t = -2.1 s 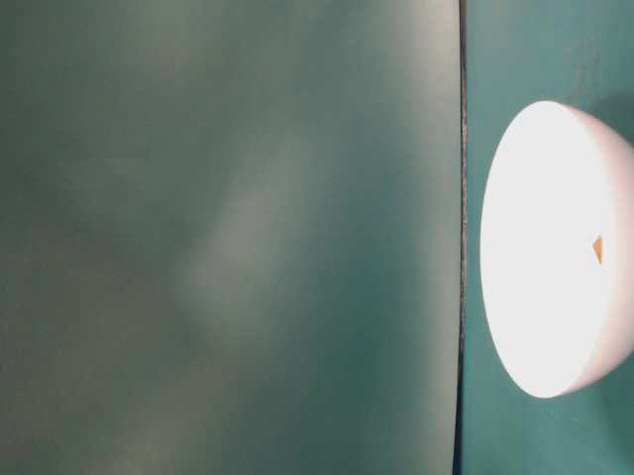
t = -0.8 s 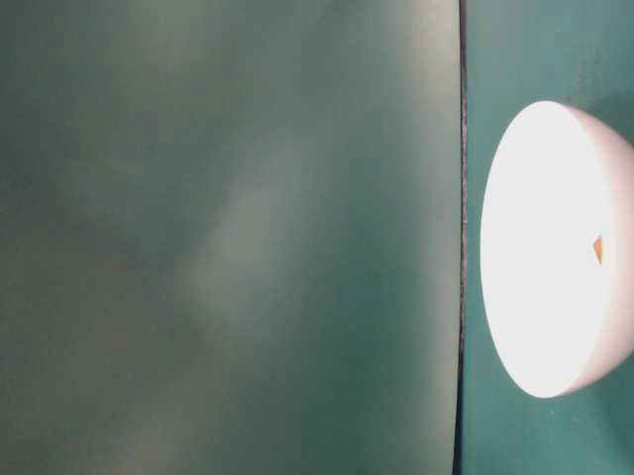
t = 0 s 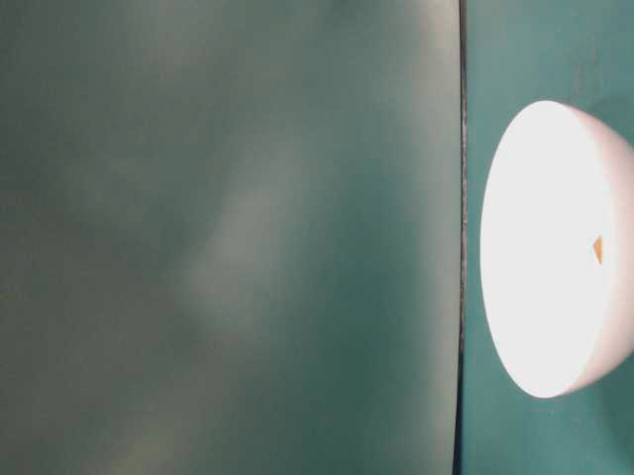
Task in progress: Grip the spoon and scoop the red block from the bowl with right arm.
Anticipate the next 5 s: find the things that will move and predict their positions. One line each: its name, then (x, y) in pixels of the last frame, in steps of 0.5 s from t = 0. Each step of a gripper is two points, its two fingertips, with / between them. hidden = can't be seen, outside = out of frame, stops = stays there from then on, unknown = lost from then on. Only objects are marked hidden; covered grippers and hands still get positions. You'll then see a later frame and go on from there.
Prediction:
red plastic spoon: hidden hidden hidden hidden hidden hidden hidden (226, 66) (238, 169) (327, 237) (406, 200)
robot's right gripper: outside outside outside outside outside outside outside outside (139, 42)/(198, 53) (260, 189)/(307, 184) (369, 68)/(378, 53)

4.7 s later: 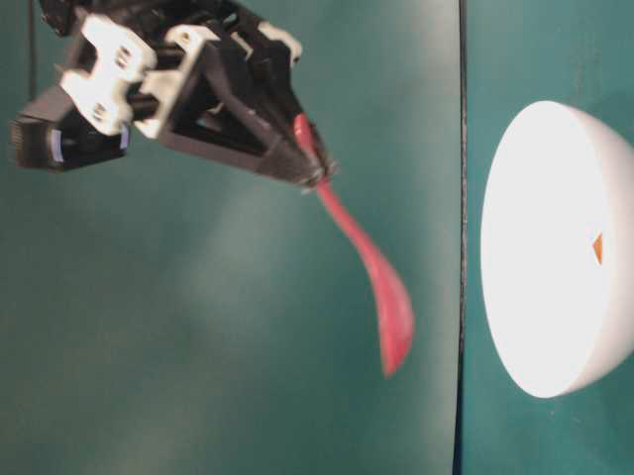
red plastic spoon: (367, 257) (428, 169) (491, 115) (525, 143) (529, 130) (530, 158) (534, 211) (535, 233) (535, 240) (531, 238) (502, 213)
small red-orange block: (608, 250) (608, 250) (608, 250) (608, 250) (609, 249) (600, 276) (586, 316) (580, 331) (578, 335) (570, 330) (531, 299)
robot's right gripper: (298, 181)/(338, 166) (363, 58)/(369, 49) (407, 67)/(406, 62) (455, 120)/(446, 111) (461, 81)/(449, 77) (481, 110)/(466, 101) (472, 185)/(461, 167) (465, 214)/(456, 191) (459, 233)/(453, 206) (464, 214)/(460, 185) (449, 179)/(452, 151)

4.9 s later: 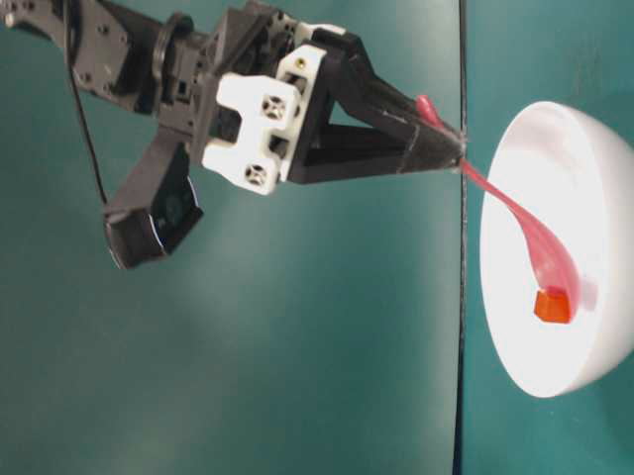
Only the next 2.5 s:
red plastic spoon: (520, 218) (434, 195) (329, 174) (208, 163) stops
small red-orange block: (553, 306) (448, 274) (328, 246) (204, 233) (206, 229) (207, 229)
robot's right gripper: (458, 179)/(458, 151) (410, 151)/(421, 133) (261, 63)/(295, 63) (147, 49)/(199, 55) stops

